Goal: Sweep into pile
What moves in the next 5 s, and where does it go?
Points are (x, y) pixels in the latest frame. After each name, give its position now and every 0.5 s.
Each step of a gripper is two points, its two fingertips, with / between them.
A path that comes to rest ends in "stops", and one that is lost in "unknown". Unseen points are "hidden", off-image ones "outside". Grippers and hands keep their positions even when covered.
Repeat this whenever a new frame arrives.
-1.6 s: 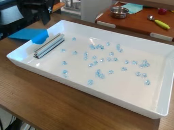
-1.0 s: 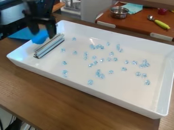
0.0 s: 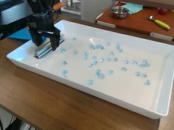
silver metal bar: (49, 46) (51, 47) (58, 49) (73, 54) (95, 59) (115, 64) (135, 64) (128, 50) (89, 34) (62, 34) (57, 37)
light blue crystal beads: (107, 62) (107, 62) (107, 62) (109, 62) (113, 64) (120, 66) (126, 68) stops
black robot gripper: (39, 46)/(54, 50) (43, 47)/(54, 51) (52, 50)/(60, 53) (68, 55)/(76, 58) (91, 60)/(100, 63) (110, 66)/(120, 69) (129, 67)/(141, 70) (122, 52)/(133, 55) (83, 36)/(92, 39) (55, 35)/(63, 37) (50, 38)/(58, 41)

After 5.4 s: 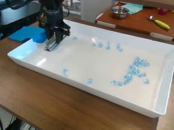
silver metal bar: (57, 39) (72, 43) (88, 47) (100, 48) (107, 50) (110, 51) (99, 47) (88, 44) (77, 40) (75, 48) (72, 57)
light blue crystal beads: (127, 68) (127, 67) (128, 67) (129, 68) (130, 68) (132, 68) (134, 69) (135, 69) (137, 69) stops
black robot gripper: (50, 40)/(58, 43) (66, 44)/(74, 47) (83, 49)/(92, 52) (95, 50)/(103, 53) (102, 52)/(111, 55) (105, 52)/(113, 56) (94, 48)/(102, 52) (83, 44)/(91, 48) (71, 40)/(79, 44) (70, 49)/(78, 53) (68, 57)/(76, 62)

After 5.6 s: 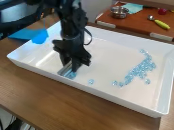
silver metal bar: (70, 67) (85, 68) (107, 72) (124, 71) (126, 62) (104, 45) (94, 55) (103, 66) (111, 76) (132, 72) (122, 51)
light blue crystal beads: (137, 70) (138, 70) (140, 70) (142, 70) (144, 69) (144, 69) (144, 70) (144, 71) stops
black robot gripper: (66, 68)/(74, 72) (80, 70)/(90, 74) (101, 73)/(112, 77) (118, 73)/(130, 76) (119, 65)/(132, 66) (98, 48)/(110, 49) (88, 56)/(99, 60) (97, 67)/(107, 71) (105, 78)/(116, 83) (125, 74)/(138, 78) (115, 52)/(128, 55)

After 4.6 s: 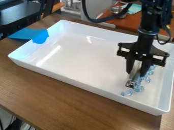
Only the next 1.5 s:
silver metal bar: (136, 72) (118, 45) (78, 30) (57, 36)
black robot gripper: (129, 73)/(142, 77) (112, 47)/(124, 49) (70, 30)/(80, 33) (49, 38)/(58, 41)

